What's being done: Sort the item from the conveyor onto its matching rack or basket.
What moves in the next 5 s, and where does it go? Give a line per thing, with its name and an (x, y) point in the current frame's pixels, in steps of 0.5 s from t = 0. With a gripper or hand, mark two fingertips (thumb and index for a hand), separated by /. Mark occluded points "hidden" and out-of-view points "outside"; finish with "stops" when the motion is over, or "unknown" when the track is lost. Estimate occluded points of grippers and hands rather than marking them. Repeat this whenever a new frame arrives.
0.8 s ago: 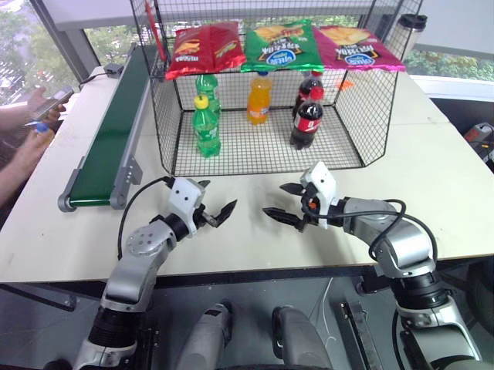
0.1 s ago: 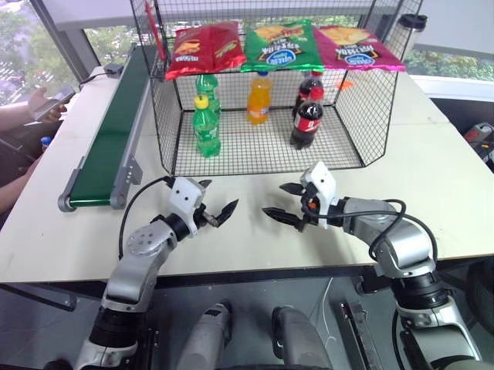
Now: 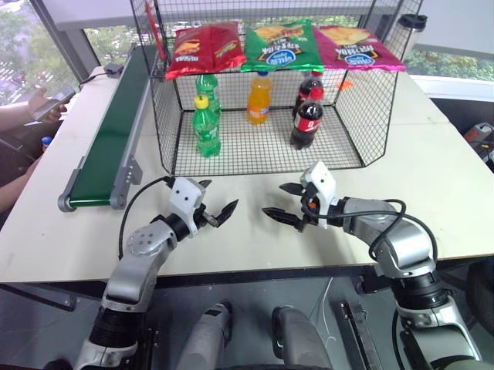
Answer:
orange soda bottle with blue cap: (56, 160) (57, 161) (96, 84) (123, 44) (125, 62) (113, 80) (103, 103) (94, 123) (84, 143) (78, 151) (146, 134)
left gripper: (212, 180)/(239, 199) (211, 180)/(238, 198) (209, 178)/(236, 197) (196, 174)/(225, 193) (170, 176)/(204, 193) (123, 186)/(166, 196) (59, 180)/(104, 187) (62, 178)/(106, 184) (65, 176)/(108, 180) (70, 168)/(112, 170) (141, 154)/(172, 163)
right gripper: (261, 209)/(279, 187) (260, 210)/(276, 188) (259, 212)/(275, 189) (254, 211)/(269, 186) (249, 220)/(259, 189) (245, 234)/(249, 197) (234, 225)/(238, 188) (235, 224)/(240, 188) (236, 223)/(242, 187) (237, 222)/(244, 186) (235, 209)/(246, 174)
hand on the left: (46, 88)/(66, 108) (46, 89)/(66, 109) (51, 89)/(69, 103) (54, 89)/(72, 99) outside (45, 89)/(65, 110) stops
hand on the right: (42, 156)/(59, 157) (42, 157)/(60, 159) (85, 74)/(100, 75) (109, 31)/(126, 29) (79, 94)/(96, 92) (31, 183)/(43, 188) outside outside outside (21, 192)/(33, 198) (25, 190)/(36, 196)

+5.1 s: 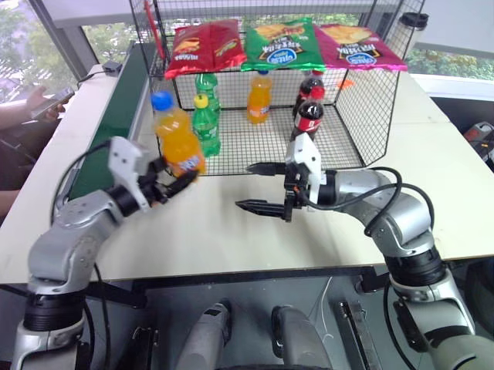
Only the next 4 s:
orange soda bottle with blue cap: (178, 139) (226, 161) (252, 169) (255, 168) (262, 159) (266, 127) (256, 131) (259, 132) (260, 133)
left gripper: (173, 156)/(198, 171) (217, 174)/(238, 193) (241, 177)/(261, 201) (244, 169)/(266, 197) (232, 170)/(254, 197) (199, 174)/(226, 191) (196, 172)/(229, 183) (191, 171)/(223, 181) (188, 170)/(220, 180)
right gripper: (235, 203)/(246, 169) (238, 183)/(255, 152) (238, 173)/(261, 142) (237, 167)/(262, 140) (241, 152)/(269, 131) (248, 113)/(277, 101) (239, 117)/(266, 108) (239, 114)/(268, 105) (239, 113)/(269, 103)

